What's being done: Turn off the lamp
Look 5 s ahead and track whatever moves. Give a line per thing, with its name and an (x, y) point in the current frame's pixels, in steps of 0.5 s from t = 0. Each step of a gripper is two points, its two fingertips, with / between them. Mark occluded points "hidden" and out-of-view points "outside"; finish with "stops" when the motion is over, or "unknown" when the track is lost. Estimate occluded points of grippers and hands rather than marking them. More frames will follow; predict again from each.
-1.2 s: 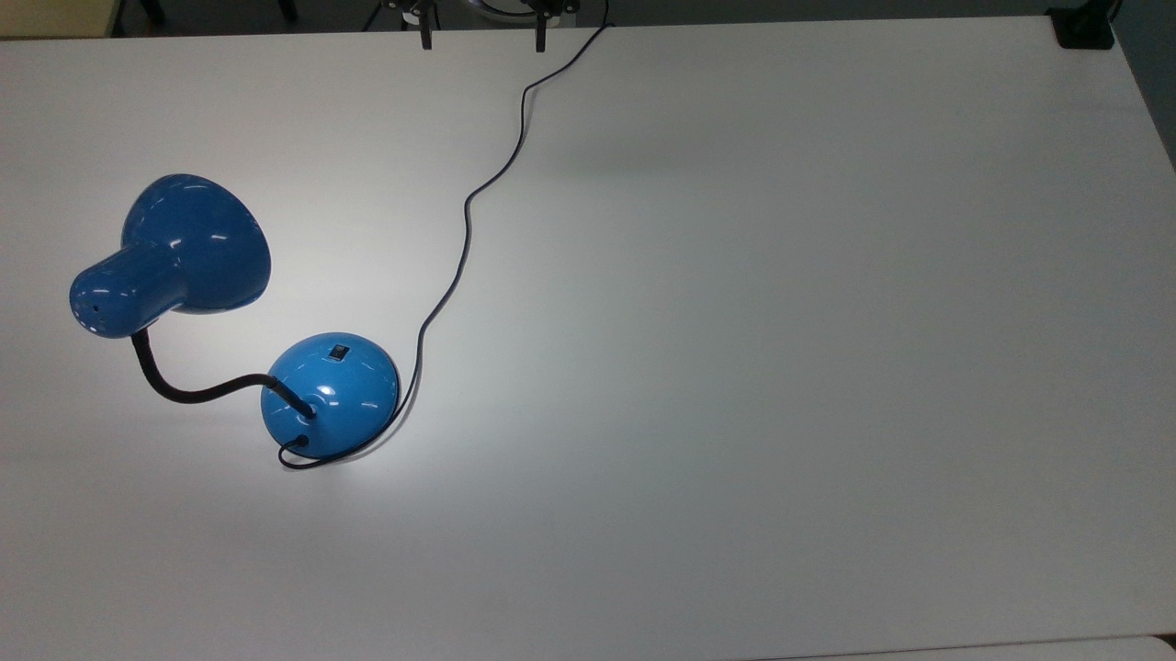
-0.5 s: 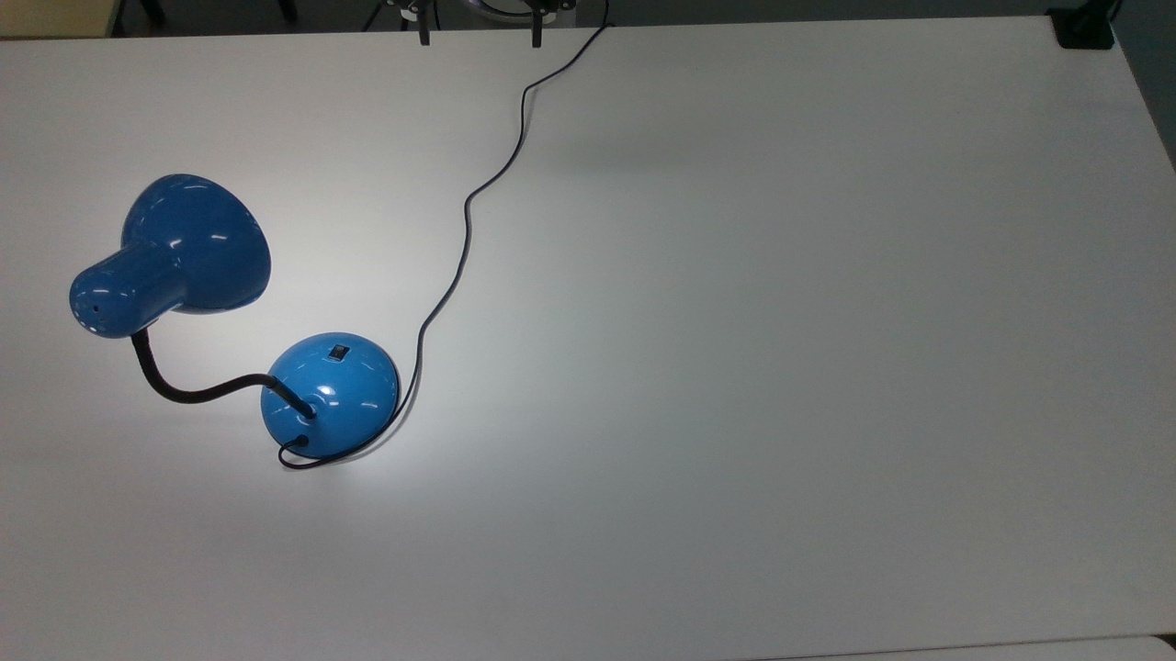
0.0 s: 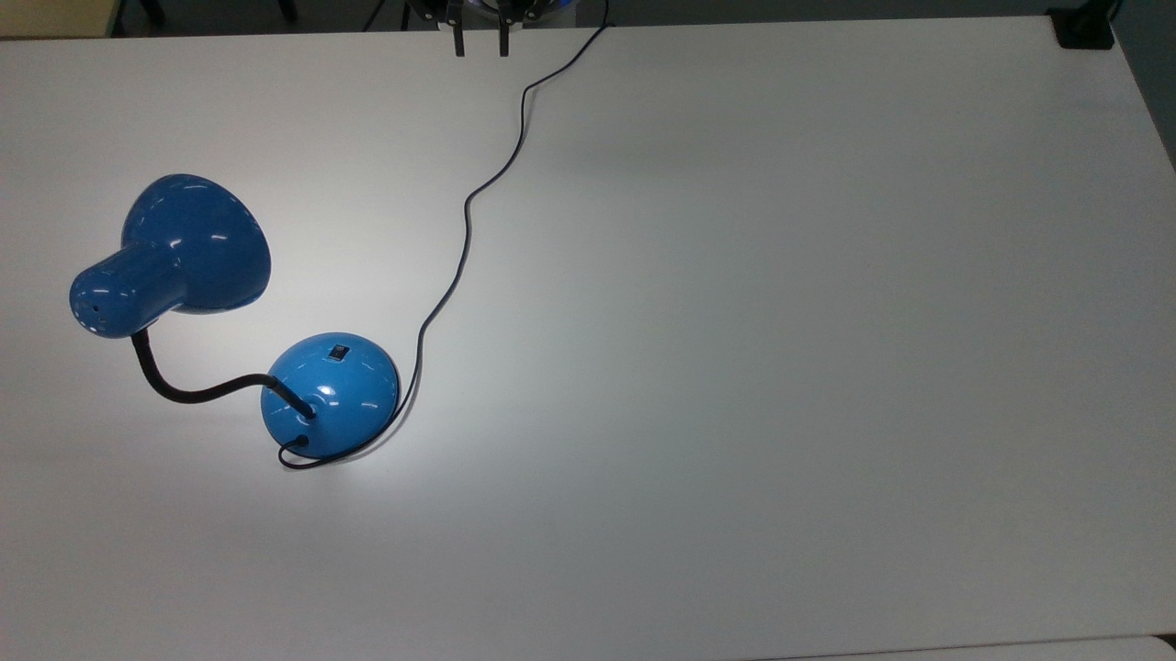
black robot gripper: (459, 55)/(503, 55) (477, 56)/(487, 56) (447, 111)/(456, 113) (387, 223)/(394, 225) (361, 297)/(368, 299) (337, 330)/(345, 331) (334, 346)/(342, 348) (334, 349)/(342, 351) (396, 291)/(405, 294) (459, 210)/(477, 214) (490, 107)/(544, 111)

